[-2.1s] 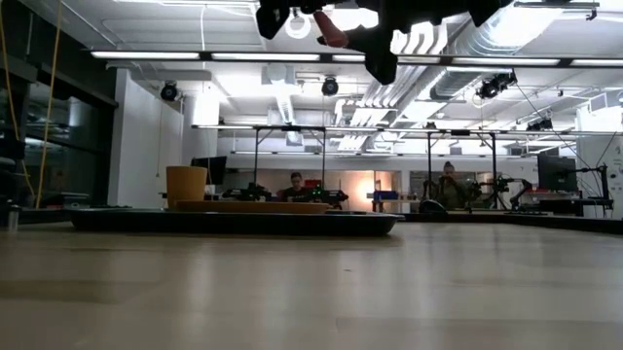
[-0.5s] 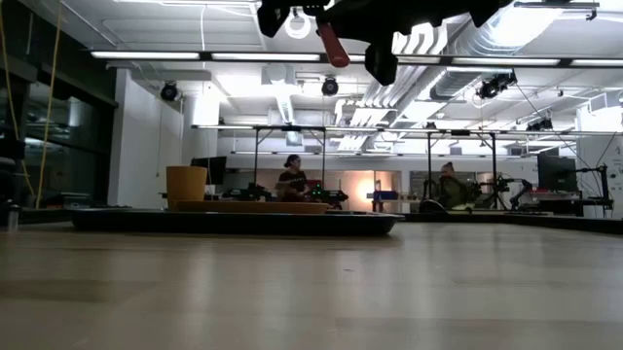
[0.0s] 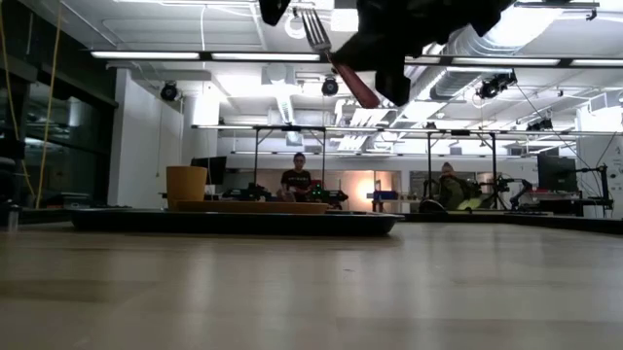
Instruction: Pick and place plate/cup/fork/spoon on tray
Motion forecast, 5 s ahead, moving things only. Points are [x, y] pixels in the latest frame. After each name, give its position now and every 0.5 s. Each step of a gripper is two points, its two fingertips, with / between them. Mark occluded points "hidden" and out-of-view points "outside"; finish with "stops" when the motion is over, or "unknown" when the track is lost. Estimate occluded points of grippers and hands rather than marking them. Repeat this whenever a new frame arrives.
fork with red handle: [337, 61] [383, 86] [409, 95] [364, 159] [347, 189] [339, 205] [329, 206] [332, 203] [348, 208] [362, 215] [362, 215]
robot's right gripper: [333, 64]/[333, 65] [377, 88]/[377, 88] [403, 99]/[403, 100] [357, 161]/[358, 161] [337, 200]/[337, 200] [344, 206]/[345, 206] [329, 211]/[330, 212] [329, 208]/[330, 209] [344, 208]/[345, 208] [360, 224]/[363, 226] [354, 219]/[365, 227]

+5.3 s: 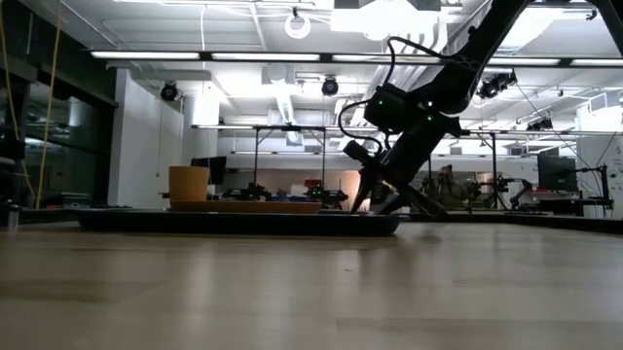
robot's right gripper: [354, 217]/[367, 227] [358, 171]/[370, 180] [385, 11]/[388, 26] outside outside outside outside outside outside/[397, 6] stops

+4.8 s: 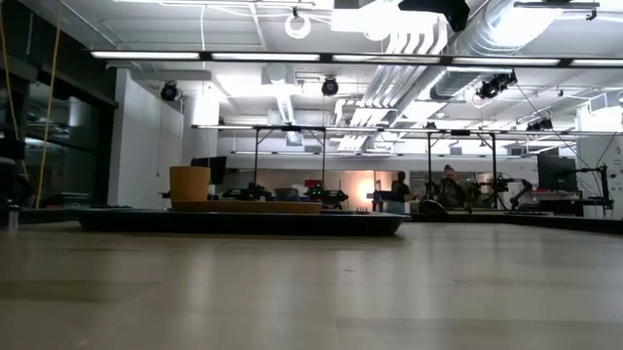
spoon with tan handle: hidden hidden [240, 20] [290, 7] hidden [340, 14] [365, 26] [321, 13] [307, 6] [305, 6] [299, 5]
robot's left gripper: outside outside [288, 41]/[288, 41] outside outside outside [297, 1]/outside [294, 21]/[313, 22] [288, 30]/[308, 31] [301, 32]/[303, 32] [285, 33]/[285, 33]
robot's right gripper: outside/[398, 8] outside/[398, 7] outside outside outside outside [364, 9]/[364, 9] outside outside outside outside

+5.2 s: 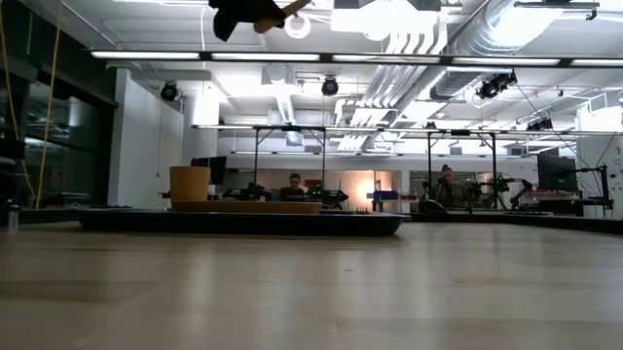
spoon with tan handle: [297, 5] hidden hidden hidden [387, 25] [365, 99] [347, 166] [343, 203] [342, 212] stops
robot's left gripper: [285, 21]/[285, 21] outside outside outside outside outside stops
robot's right gripper: outside outside outside outside [378, 10]/[378, 10] [371, 115]/[371, 115] [345, 163]/[345, 163] [341, 206]/[341, 206] [342, 210]/[342, 210] [344, 212]/[344, 212] [346, 213]/[347, 213]

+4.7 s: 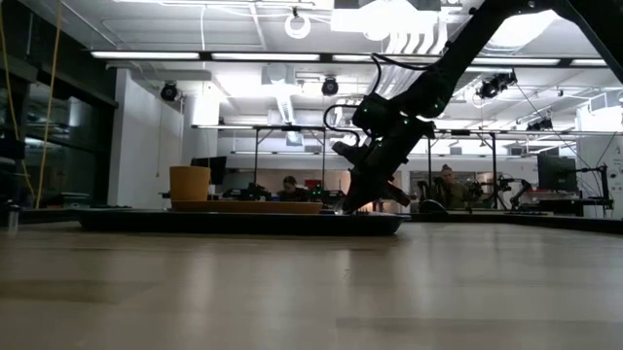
robot's right gripper: [345, 213]/[346, 213] [347, 214]/[350, 216] [344, 213]/[350, 217] [346, 212]/[352, 215] [345, 172]/[350, 175] [390, 209]/[390, 209] [377, 203]/[377, 203] [372, 209]/[372, 209] [363, 211]/[363, 211] [371, 154]/[371, 154] outside

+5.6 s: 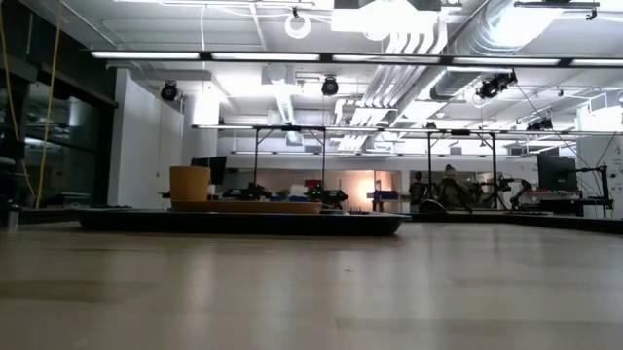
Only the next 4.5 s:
robot's left gripper: outside outside outside outside [140, 14]/[140, 14] [144, 37]/[144, 37] [147, 42]/[147, 42] stops
robot's right gripper: outside outside outside outside outside outside outside [515, 25]/[515, 25] [507, 80]/[507, 80] [507, 80]/[507, 80]

